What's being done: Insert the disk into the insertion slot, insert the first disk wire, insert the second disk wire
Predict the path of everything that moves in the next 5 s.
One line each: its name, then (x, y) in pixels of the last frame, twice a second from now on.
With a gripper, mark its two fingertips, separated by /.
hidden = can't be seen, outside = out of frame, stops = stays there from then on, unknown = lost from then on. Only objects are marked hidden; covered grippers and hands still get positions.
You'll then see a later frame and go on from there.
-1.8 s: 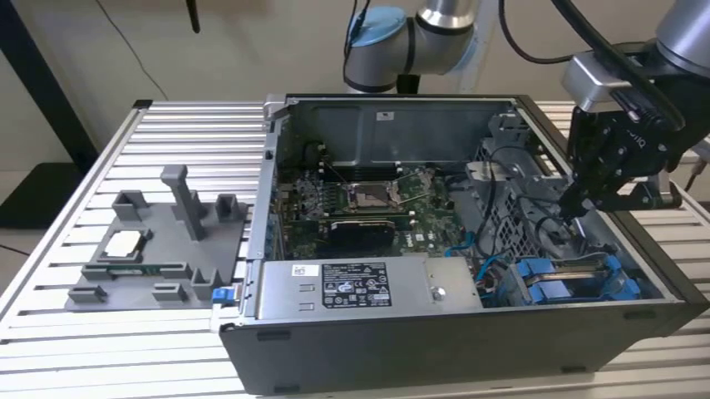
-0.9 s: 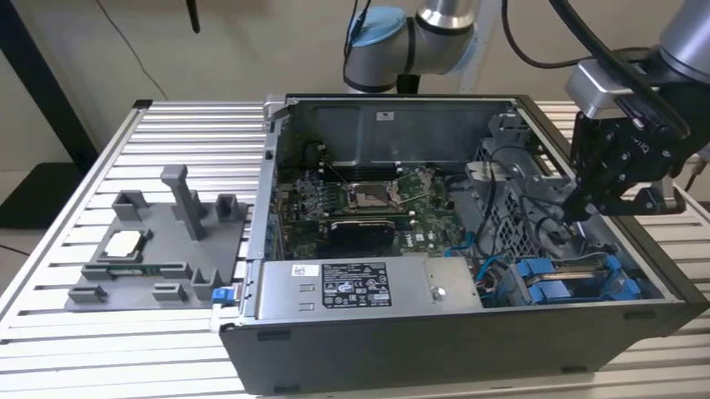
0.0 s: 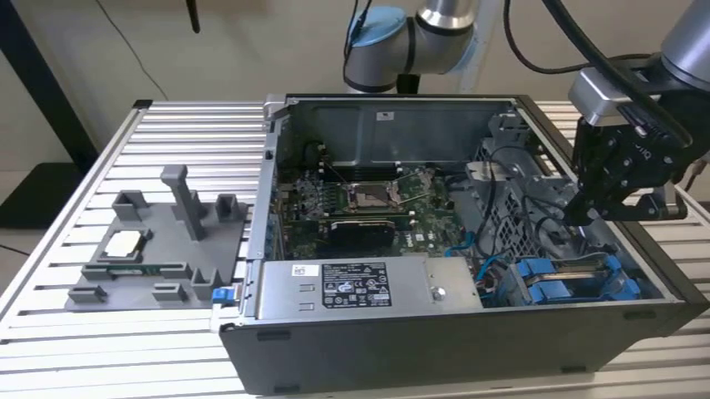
gripper: (574, 215)/(578, 222) (574, 218)/(578, 224) (574, 221)/(578, 227) (574, 223)/(578, 230) (573, 226)/(577, 233) (573, 228)/(577, 235) (572, 229)/(577, 236) (572, 229)/(576, 236) (572, 231)/(576, 238) (574, 233)/(578, 240) (579, 239)/(583, 246)

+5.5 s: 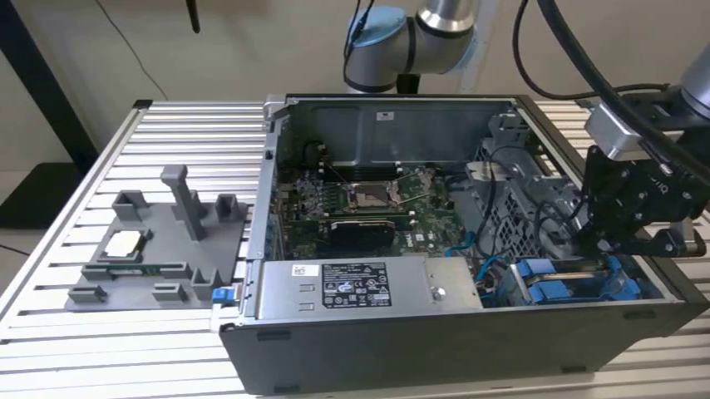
gripper: (583, 245)/(588, 252) (585, 250)/(589, 258) (586, 251)/(590, 258) (587, 251)/(592, 258) (587, 251)/(592, 259) (588, 252)/(592, 259) (587, 252)/(591, 260) (585, 256)/(590, 264) (586, 250)/(593, 263) (592, 242)/(600, 255) (597, 236)/(605, 249)

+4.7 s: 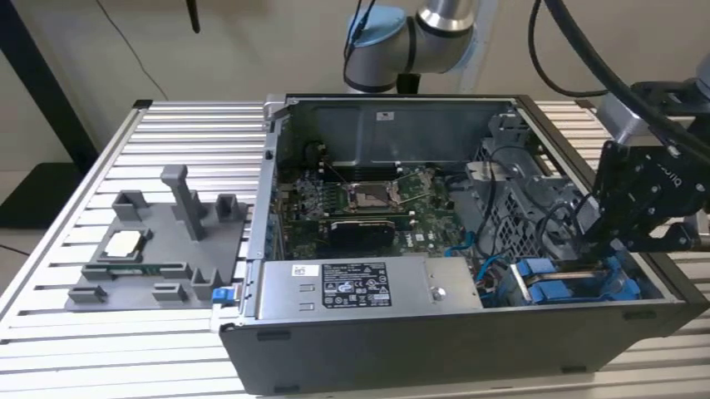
gripper: (593, 240)/(601, 253) (598, 234)/(606, 247) (601, 230)/(609, 243) (605, 225)/(613, 239) (605, 225)/(614, 238) (606, 224)/(614, 237) (608, 220)/(617, 234) (610, 220)/(619, 233) (615, 219)/(624, 232) (615, 215)/(624, 228) (613, 210)/(621, 223)

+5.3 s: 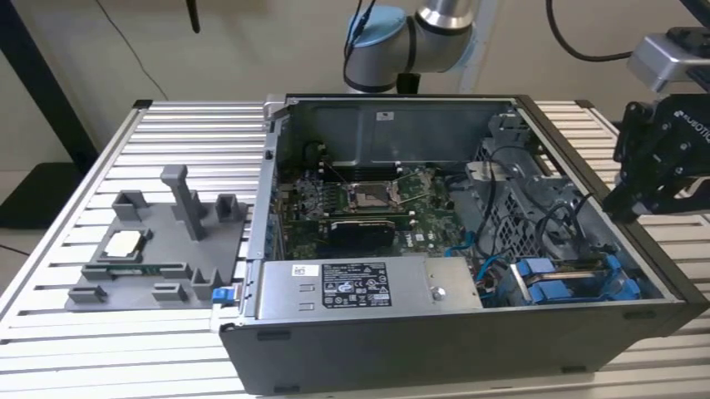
gripper: (612, 207)/(620, 219) (609, 201)/(617, 214) (605, 195)/(612, 207) (608, 191)/(616, 203) (609, 192)/(617, 204) (609, 193)/(617, 205) (606, 197)/(614, 209) (605, 200)/(609, 206) (606, 202)/(608, 206) (604, 198)/(607, 203) (591, 198)/(594, 203)

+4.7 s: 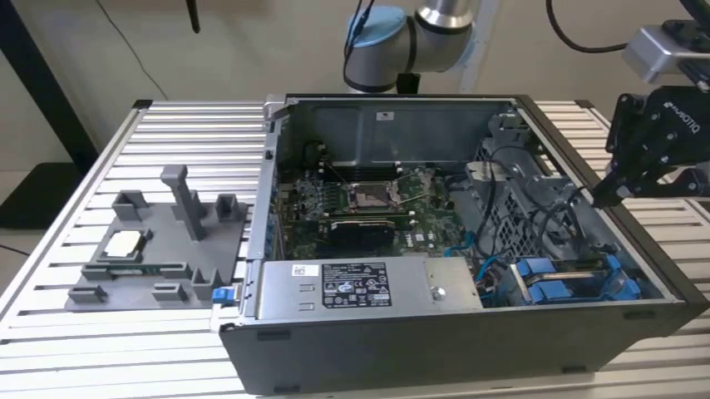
gripper: (600, 197)/(603, 202) (585, 199)/(588, 204) (577, 203)/(580, 208) (575, 209)/(577, 214) (574, 215)/(576, 219) (572, 217)/(575, 222) (572, 218)/(575, 223) (569, 221)/(572, 226) (570, 222)/(572, 227) (570, 226)/(573, 231) (574, 231)/(577, 236)

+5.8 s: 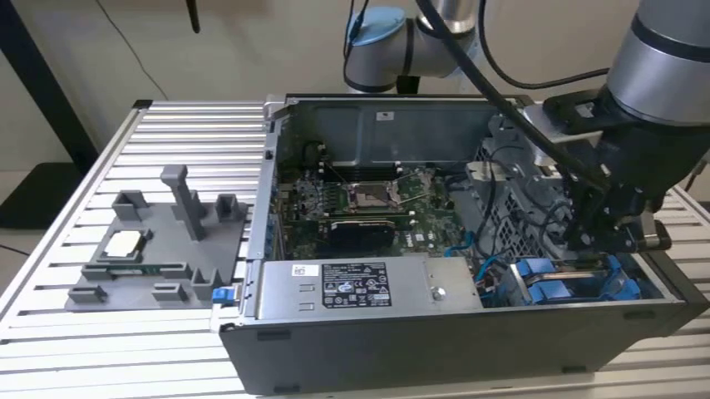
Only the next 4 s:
gripper: (576, 240)/(578, 245) (574, 244)/(577, 249) (573, 246)/(576, 251) (574, 248)/(576, 253) (573, 250)/(576, 255) (573, 251)/(576, 256) (573, 252)/(575, 257) (570, 254)/(574, 260) (571, 248)/(577, 260)

